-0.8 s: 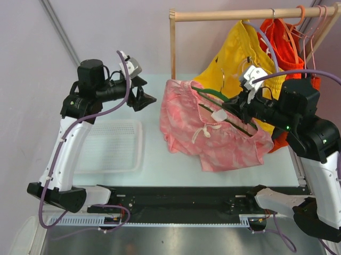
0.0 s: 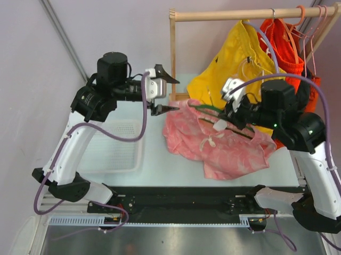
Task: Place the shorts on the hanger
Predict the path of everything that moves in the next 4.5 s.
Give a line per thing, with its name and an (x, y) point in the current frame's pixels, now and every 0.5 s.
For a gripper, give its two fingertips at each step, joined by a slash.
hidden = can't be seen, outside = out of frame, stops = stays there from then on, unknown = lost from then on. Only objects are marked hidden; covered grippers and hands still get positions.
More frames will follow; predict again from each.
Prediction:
pink patterned shorts: (218, 141) (218, 147) (217, 149) (221, 135) (226, 112) (229, 94) (225, 94) stops
green hanger: (223, 117) (220, 126) (217, 128) (224, 108) (239, 74) (247, 47) (240, 45) (239, 49) stops
robot's left gripper: (179, 83)/(179, 107) (193, 111)/(189, 129) (191, 117)/(190, 123) (168, 86)/(172, 105) (169, 87)/(175, 107) (165, 92)/(172, 111) (163, 92)/(171, 111) (150, 92)/(162, 104) (125, 96)/(139, 101) (114, 120)/(131, 127)
robot's right gripper: (220, 114)/(220, 114) (213, 129)/(213, 129) (212, 125)/(212, 125) (229, 116)/(229, 116) (243, 61)/(243, 61) (251, 44)/(251, 44) (239, 43)/(239, 43) (235, 46)/(253, 45) (225, 97)/(243, 87) (210, 132)/(223, 120)

